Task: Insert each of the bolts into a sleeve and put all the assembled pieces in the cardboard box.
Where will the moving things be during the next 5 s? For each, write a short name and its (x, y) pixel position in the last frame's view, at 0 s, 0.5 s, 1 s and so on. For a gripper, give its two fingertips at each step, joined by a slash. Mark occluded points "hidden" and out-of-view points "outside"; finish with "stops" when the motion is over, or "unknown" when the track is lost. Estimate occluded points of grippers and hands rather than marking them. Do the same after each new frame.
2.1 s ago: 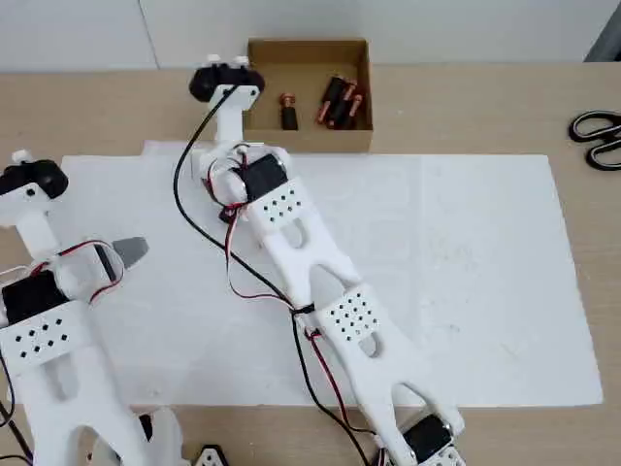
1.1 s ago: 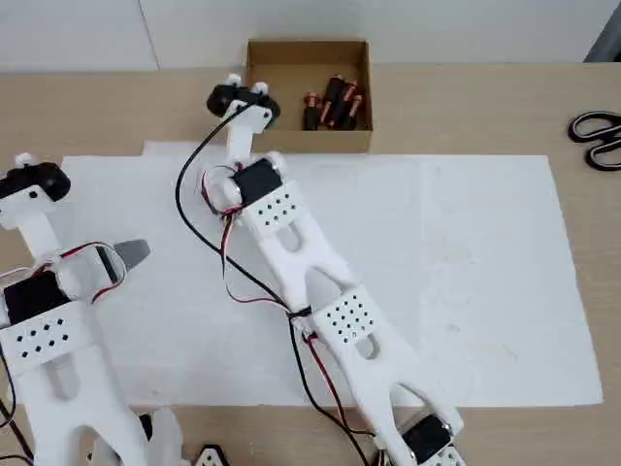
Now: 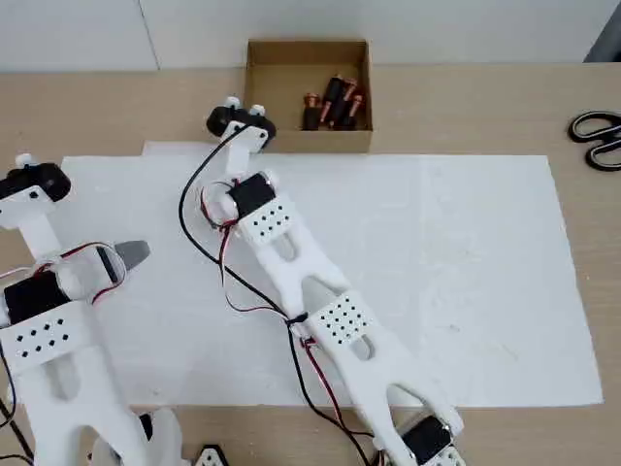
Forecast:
left gripper: (70, 260)/(150, 247) (70, 260)/(150, 247) (86, 255)/(167, 246) (102, 251)/(182, 247) (117, 251)/(196, 255) (129, 250)/(209, 257) (132, 249)/(212, 257) (134, 248)/(214, 256) (135, 248)/(216, 257) (137, 248)/(217, 257) (173, 223)/(249, 233)
right gripper: (224, 205)/(255, 214) (229, 202)/(260, 209) (251, 192)/(283, 197) (277, 186)/(309, 190) (310, 196)/(343, 199) (313, 202)/(346, 201) (313, 205)/(346, 202) (319, 205)/(349, 201) (333, 199)/(359, 197) (347, 193)/(368, 194) (368, 174)/(389, 178)

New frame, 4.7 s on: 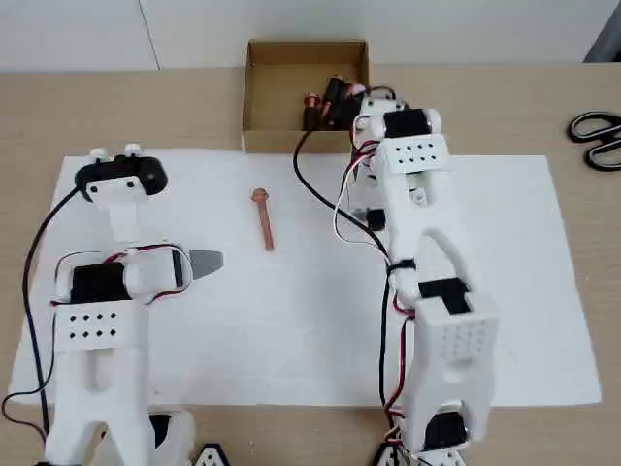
copper-coloured bolt: (264, 218) (264, 218) (264, 218) (264, 218) (264, 218) (264, 218) (264, 218) (262, 221) (277, 199) (256, 175) (236, 150)
left gripper: (143, 247)/(223, 258) (194, 207)/(266, 216) (215, 192)/(275, 204) (231, 195)/(289, 208) (237, 197)/(289, 209) (235, 194)/(279, 202) (244, 197)/(283, 199) (253, 203)/(266, 204) (270, 178)/(283, 180) (248, 145)/(265, 147) (227, 111)/(246, 113)
right gripper: (357, 180)/(377, 183) (376, 171)/(397, 175) (376, 172)/(397, 176) (376, 172)/(397, 176) (375, 174)/(396, 178) (373, 178)/(395, 182) (373, 180)/(394, 183) (373, 180)/(394, 183) (373, 180)/(394, 183) (376, 208)/(398, 207) (379, 237)/(402, 231)

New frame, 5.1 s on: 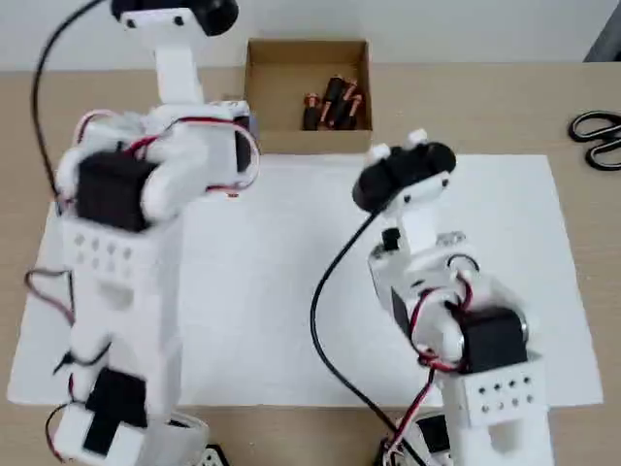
copper-coloured bolt: (232, 146) (218, 142) (228, 172) (258, 182) (303, 197) (324, 206) (332, 213) (332, 222) (334, 232) (336, 239) (336, 254)
black sleeve: (392, 243) (387, 275) (383, 263) (363, 249) (346, 263) (340, 269) stops
left gripper: (222, 105)/(243, 107) (204, 120)/(227, 121) (216, 158)/(238, 157) (247, 168)/(269, 165) (294, 185)/(315, 184) (315, 193)/(337, 193) (323, 199)/(344, 200) (323, 209)/(344, 209) (325, 219)/(346, 220) (326, 226)/(348, 227) (325, 238)/(371, 251)
right gripper: (379, 243)/(403, 236) (374, 273)/(398, 265) (371, 247)/(395, 245) (347, 240)/(375, 237) (332, 257)/(358, 251) (326, 264)/(351, 257) stops

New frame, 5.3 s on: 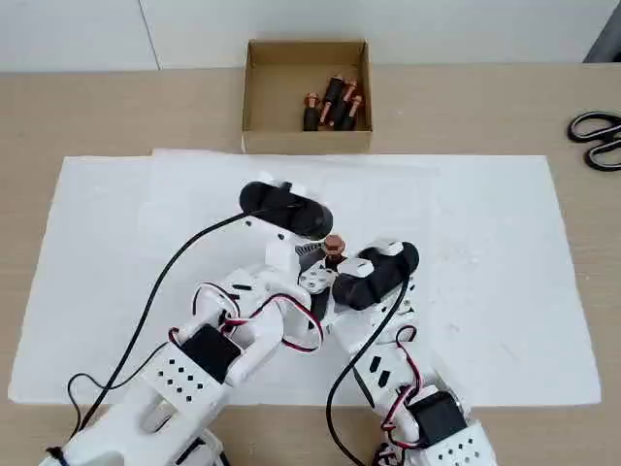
copper-coloured bolt: (334, 257) hidden hidden hidden hidden hidden hidden hidden hidden (346, 95) (346, 95)
black sleeve: (337, 268) (354, 241) (372, 214) (386, 192) hidden hidden hidden hidden hidden (346, 94) (346, 94)
assembled bolt with black sleeve: (310, 115) (310, 115) (310, 115) (310, 115) (310, 115) (310, 115) (301, 115) (290, 116) (284, 117) stops
left gripper: (325, 241)/(381, 264) (253, 240)/(313, 257) (182, 239)/(244, 250) (124, 238)/(189, 245) (124, 239)/(190, 246) (124, 240)/(190, 247) (125, 241)/(191, 249) (126, 242)/(191, 251) (118, 226)/(187, 230) (112, 208)/(190, 209) (116, 222)/(198, 222)
right gripper: (324, 263)/(349, 256) (341, 234)/(367, 228) (359, 205)/(384, 199) (368, 172)/(393, 167) (347, 126)/(370, 121) (326, 80)/(347, 76) (321, 66)/(348, 62) (321, 59)/(354, 57) (336, 33)/(375, 31) (382, 1)/(425, 0) (449, 69)/(496, 68)

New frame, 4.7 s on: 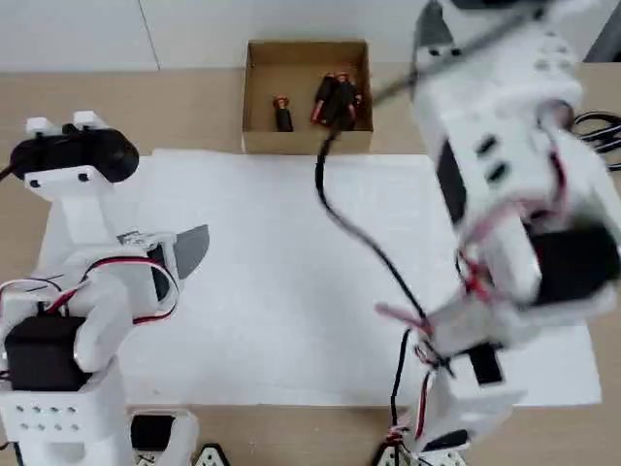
left gripper: (121, 216)/(208, 225) (113, 226)/(191, 220) (134, 226)/(204, 221) (151, 239)/(213, 233) (168, 259)/(224, 257) (175, 269)/(229, 270) stops
right gripper: (432, 0)/(478, 0) (460, 115)/(508, 113) (418, 181)/(472, 183) (414, 205)/(460, 203) (405, 238)/(447, 236) (400, 254)/(440, 253) stops

